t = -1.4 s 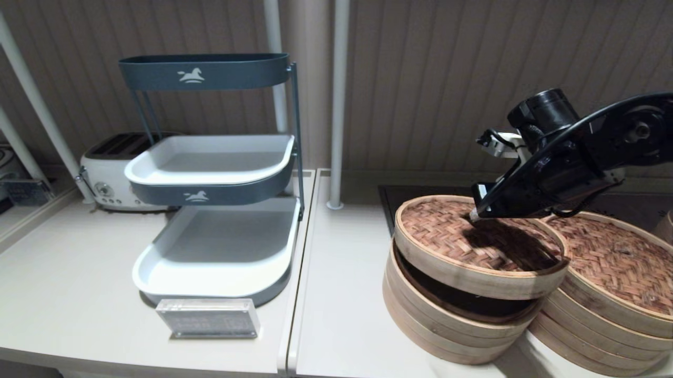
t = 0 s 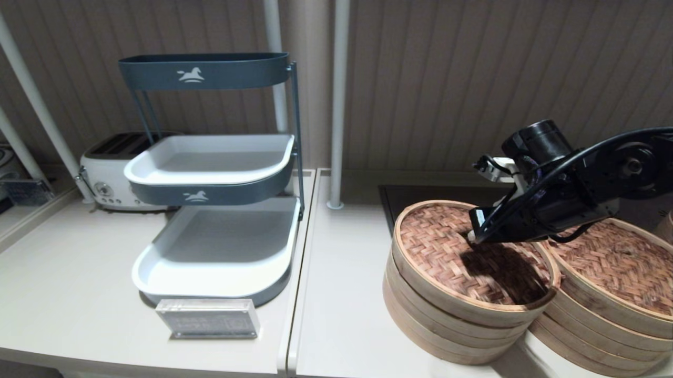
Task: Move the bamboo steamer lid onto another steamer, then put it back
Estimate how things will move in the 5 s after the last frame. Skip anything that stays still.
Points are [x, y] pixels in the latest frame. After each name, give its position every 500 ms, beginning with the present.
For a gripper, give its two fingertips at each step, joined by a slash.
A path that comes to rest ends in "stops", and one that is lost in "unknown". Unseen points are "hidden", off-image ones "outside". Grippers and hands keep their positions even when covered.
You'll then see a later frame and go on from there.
robot's right gripper: [473, 239]/[475, 239] [471, 234]/[473, 234] [471, 235]/[473, 235] [469, 236]/[471, 236] [468, 233]/[470, 233] [460, 232]/[479, 232] [450, 225]/[489, 224] [470, 197]/[521, 197] [532, 198]/[572, 199] [626, 250]/[629, 250] outside

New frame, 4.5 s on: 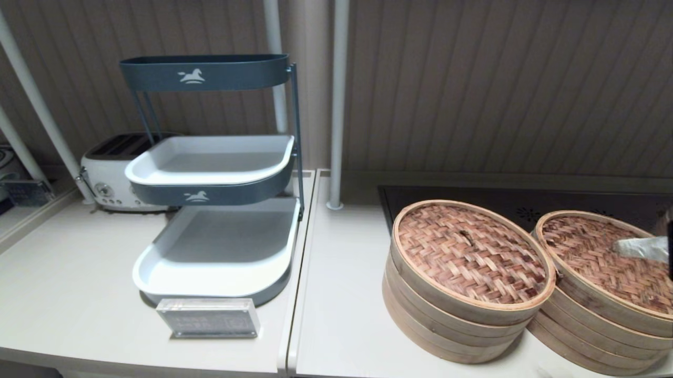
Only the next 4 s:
robot's right gripper: [620, 245]/[623, 245] outside outside outside outside outside outside outside outside

